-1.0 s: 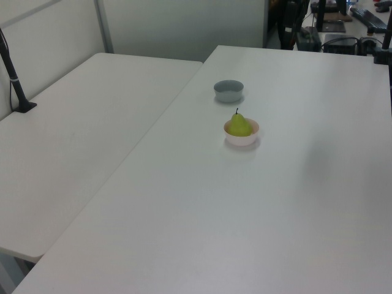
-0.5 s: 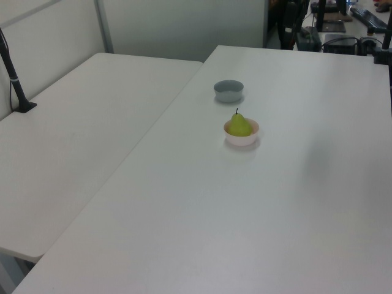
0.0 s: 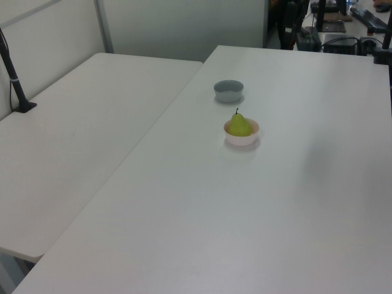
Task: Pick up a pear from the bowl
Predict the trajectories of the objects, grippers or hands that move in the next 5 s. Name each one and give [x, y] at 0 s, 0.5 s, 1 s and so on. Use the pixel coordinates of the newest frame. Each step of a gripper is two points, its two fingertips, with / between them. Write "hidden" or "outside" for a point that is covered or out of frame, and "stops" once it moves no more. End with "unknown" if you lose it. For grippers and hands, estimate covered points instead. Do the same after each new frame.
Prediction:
green pear: [239, 126] [239, 126] [239, 126] [239, 126] [239, 126] [239, 126] [239, 126] [239, 126] [239, 126] [240, 113] [257, 79]
black two-finger gripper: [287, 36]/[286, 26] [288, 36]/[286, 27] [291, 39]/[289, 30] [286, 55]/[284, 44] [267, 80]/[267, 67] [248, 109]/[249, 97] [241, 129]/[242, 116] [240, 131]/[241, 121] [239, 131]/[241, 121] [240, 118]/[242, 108] [258, 83]/[259, 74]

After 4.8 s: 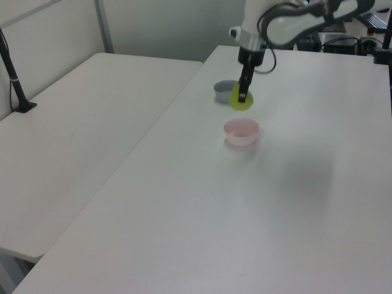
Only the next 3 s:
green pear: [241, 98] [280, 52] [291, 57] [289, 83] [287, 90] stops
black two-finger gripper: [241, 102]/[243, 92] [282, 55]/[282, 47] [293, 60]/[293, 53] [289, 86]/[289, 79] [287, 93]/[287, 86] [288, 74]/[287, 65] [291, 50]/[290, 42]

